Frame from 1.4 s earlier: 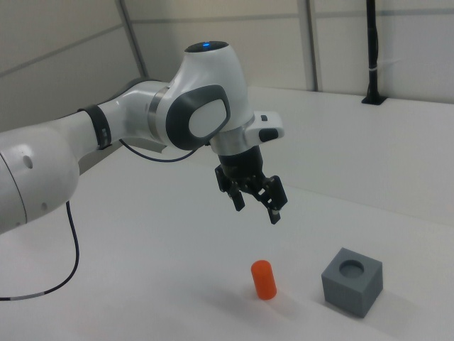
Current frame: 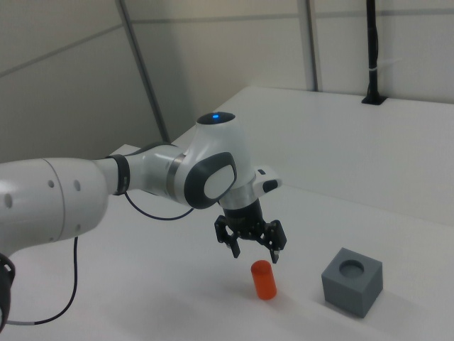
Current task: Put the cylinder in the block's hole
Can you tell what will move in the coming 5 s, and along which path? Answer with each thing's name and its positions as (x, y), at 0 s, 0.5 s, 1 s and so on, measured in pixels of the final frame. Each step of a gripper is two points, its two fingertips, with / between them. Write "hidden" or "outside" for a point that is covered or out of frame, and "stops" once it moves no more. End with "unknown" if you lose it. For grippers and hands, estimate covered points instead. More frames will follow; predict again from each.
orange cylinder: (264, 280) (263, 280) (261, 280) (259, 280) (271, 271) (300, 247) (330, 224) (339, 239) (349, 255) (350, 261) (349, 263)
gripper: (275, 261)/(240, 256) (275, 265)/(240, 263) (269, 269)/(248, 268) (268, 269)/(250, 268) (272, 267)/(253, 266) (305, 237)/(286, 234) (340, 215)/(320, 211) (353, 224)/(333, 220) (361, 247)/(341, 241) (362, 250)/(342, 245) (358, 255)/(338, 250)

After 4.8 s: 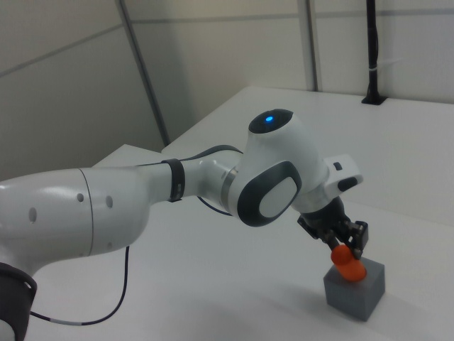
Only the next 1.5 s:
gripper: (358, 255)/(338, 250) (362, 258)/(331, 250) (342, 234)/(304, 225) (293, 227)/(255, 219)

